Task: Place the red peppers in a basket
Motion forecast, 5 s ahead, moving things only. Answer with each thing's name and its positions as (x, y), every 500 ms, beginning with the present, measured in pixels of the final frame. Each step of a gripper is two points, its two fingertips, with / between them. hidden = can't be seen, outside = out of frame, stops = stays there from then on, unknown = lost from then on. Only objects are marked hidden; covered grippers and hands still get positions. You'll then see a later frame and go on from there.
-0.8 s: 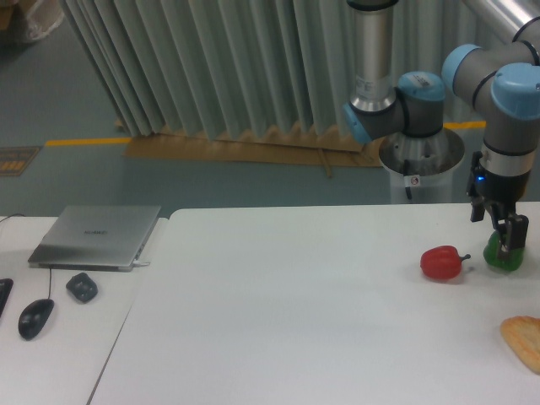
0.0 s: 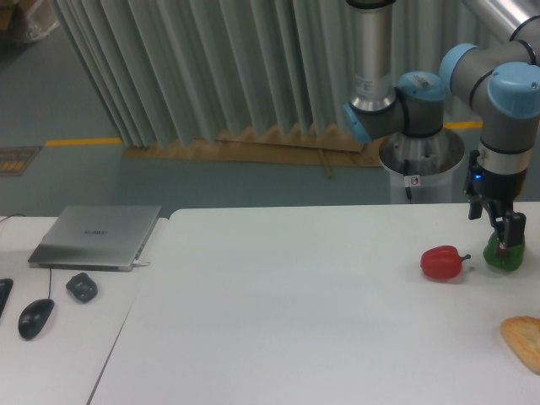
gripper: (497, 251)/(474, 219) (498, 251)/(474, 219) (498, 251)/(474, 219) (486, 252)/(461, 220) (466, 271)/(443, 239) (468, 270)/(448, 238) (459, 275)/(442, 241) (453, 277)/(437, 243) (450, 279)/(434, 245) (452, 273)/(442, 252) (452, 270)/(445, 255)

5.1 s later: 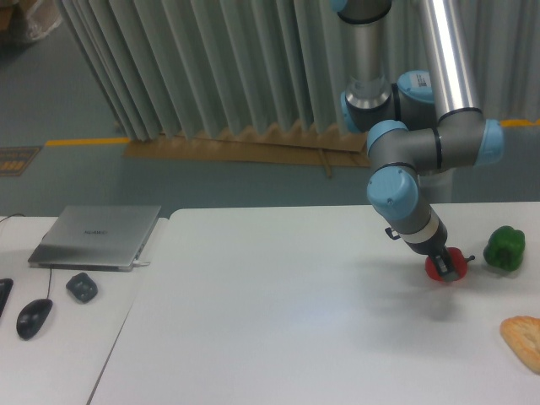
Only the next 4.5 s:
red bell pepper: (447, 265) (449, 262) (480, 248) hidden hidden hidden hidden hidden hidden hidden
gripper: (452, 269)/(445, 255) (455, 265)/(446, 252) (489, 249)/(477, 237) outside/(538, 236) outside outside outside outside outside outside

